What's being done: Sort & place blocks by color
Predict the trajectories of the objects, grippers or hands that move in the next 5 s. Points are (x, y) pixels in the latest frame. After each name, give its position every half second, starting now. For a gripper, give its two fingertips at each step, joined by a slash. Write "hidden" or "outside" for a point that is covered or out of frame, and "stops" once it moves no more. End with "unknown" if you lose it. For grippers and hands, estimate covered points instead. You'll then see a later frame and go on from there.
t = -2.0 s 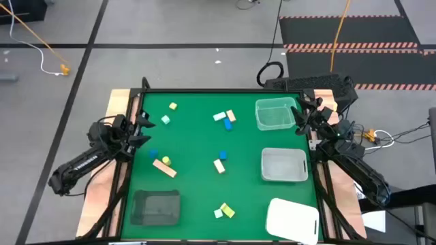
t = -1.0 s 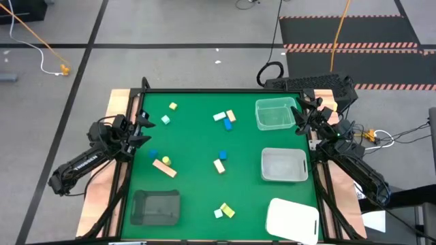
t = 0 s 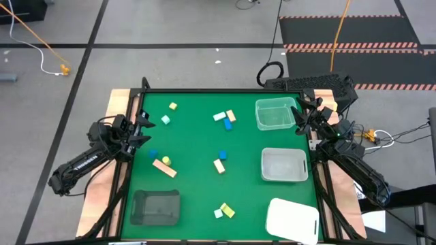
robot's left gripper: (156, 126)/(151, 137) (156, 126)/(151, 137) (156, 126)/(151, 137) (156, 126)/(151, 137) (166, 124)/(162, 130) (164, 121)/(159, 125) (167, 112)/(165, 115) (178, 111)/(182, 115) (187, 123)/(193, 126) (175, 124)/(183, 126) (162, 113)/(170, 115)

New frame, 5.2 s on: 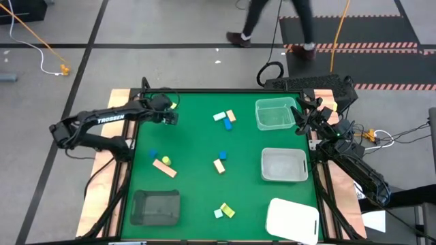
light teal cube: (166, 120) hidden hidden hidden (199, 109) (201, 121) (203, 126) (208, 125) (208, 150) (178, 205) (175, 202)
robot's left gripper: (161, 116)/(170, 118) (161, 118)/(171, 120) (166, 118)/(170, 120) (183, 109)/(187, 111) (199, 109)/(201, 111) (201, 119)/(202, 122) (203, 125)/(204, 129) (207, 120)/(208, 123) (208, 152)/(208, 152) (175, 206)/(179, 206) (155, 206)/(161, 206)
robot's right gripper: (290, 107)/(294, 99) (290, 107)/(294, 99) (290, 107)/(294, 99) (290, 107)/(294, 99) (290, 107)/(294, 99) (290, 107)/(294, 99) (299, 102)/(300, 96) (307, 102)/(303, 97) (308, 101)/(303, 97) (307, 103)/(300, 101) (300, 105)/(297, 100)

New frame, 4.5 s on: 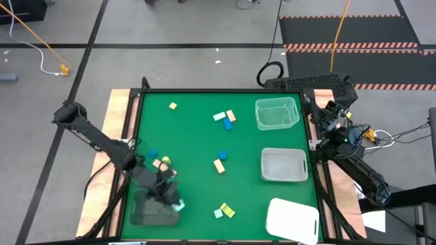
light teal cube: (178, 205) (175, 202) (172, 200) (170, 198) stops
robot's left gripper: (175, 206)/(179, 206) (155, 206)/(161, 206) (154, 204)/(163, 204) (161, 199)/(171, 198) (177, 162)/(184, 164) (184, 135)/(189, 141) (167, 155)/(169, 162) (165, 155)/(166, 163) (168, 156)/(169, 162) (172, 149)/(174, 154) (194, 109)/(196, 113)
robot's right gripper: (307, 103)/(300, 101) (300, 105)/(297, 100) (281, 103)/(282, 98) (277, 103)/(278, 99) (285, 92)/(284, 87) (264, 94)/(266, 89) (247, 110)/(250, 105) (243, 112)/(247, 106) (243, 109)/(246, 104) (242, 107)/(245, 102) (230, 111)/(232, 102)

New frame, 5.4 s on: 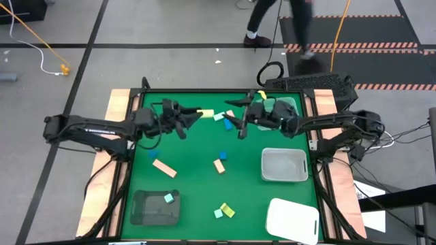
yellow cylinder: (205, 114) (211, 110) (216, 111) (221, 113) (221, 114) (221, 114) (221, 114) (225, 116) hidden hidden (273, 114)
robot's left gripper: (201, 109)/(202, 112) (209, 108)/(209, 110) (212, 108)/(213, 109) (216, 108)/(217, 109) (217, 110)/(218, 111) (217, 111)/(218, 112) (216, 110)/(218, 111) (213, 104)/(217, 106) (209, 108)/(216, 109) (196, 115)/(206, 118) (185, 144)/(192, 151)
robot's right gripper: (222, 114)/(225, 103) (219, 117)/(222, 105) (220, 118)/(221, 106) (220, 117)/(221, 107) (220, 117)/(221, 109) (220, 116)/(221, 111) (220, 116)/(221, 111) (225, 119)/(227, 114) (258, 105)/(261, 102) (270, 106)/(275, 105) (268, 107)/(277, 104)

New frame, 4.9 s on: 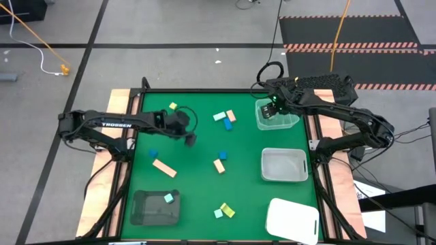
long pink plank: (164, 168) (164, 168) (164, 168) (164, 168) (166, 167) (175, 152) (193, 115) (206, 95) (213, 91) (223, 97) (225, 100)
robot's left gripper: (187, 133)/(196, 139) (170, 163)/(168, 176) (172, 161)/(168, 174) (170, 161)/(166, 174) (168, 163)/(168, 172) (185, 160)/(187, 164) (204, 109)/(206, 111) (206, 91)/(207, 91) (210, 87)/(213, 87) (221, 91)/(225, 92) (224, 96)/(228, 98)
robot's right gripper: (268, 107)/(277, 104) (268, 107)/(277, 104) (265, 104)/(274, 101) (265, 104)/(273, 101) (265, 104)/(273, 101) (257, 102)/(264, 99) (235, 101)/(239, 98) (222, 111)/(226, 101) (222, 106)/(228, 96) (221, 110)/(226, 101) (221, 113)/(224, 109)

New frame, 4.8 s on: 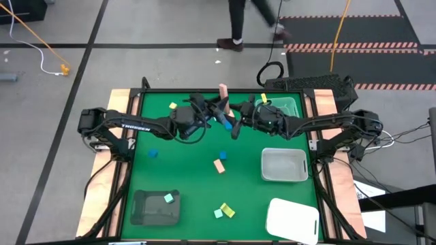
long pink plank: (225, 99) (224, 101) (230, 109) (255, 122) (275, 154) (278, 167) stops
short pink block: (219, 166) (219, 166) (219, 166) (219, 166) (219, 166) (219, 166) (219, 166) (214, 169) (208, 174) stops
robot's left gripper: (224, 95)/(227, 97) (224, 97)/(229, 99) (221, 97)/(229, 100) (219, 99)/(227, 104) (214, 115)/(221, 121) (214, 129)/(218, 137) (221, 146)/(222, 156) (224, 148)/(226, 157) (223, 149)/(226, 158) (215, 145)/(221, 152) (211, 152)/(218, 157)
robot's right gripper: (220, 114)/(224, 107) (223, 112)/(224, 110) (234, 115)/(235, 114) (259, 132)/(260, 130) (283, 161)/(284, 160) (286, 164)/(288, 160) (286, 165)/(288, 158) (284, 160)/(286, 152) (282, 160)/(284, 152) (281, 160)/(283, 152) (278, 158)/(280, 149)

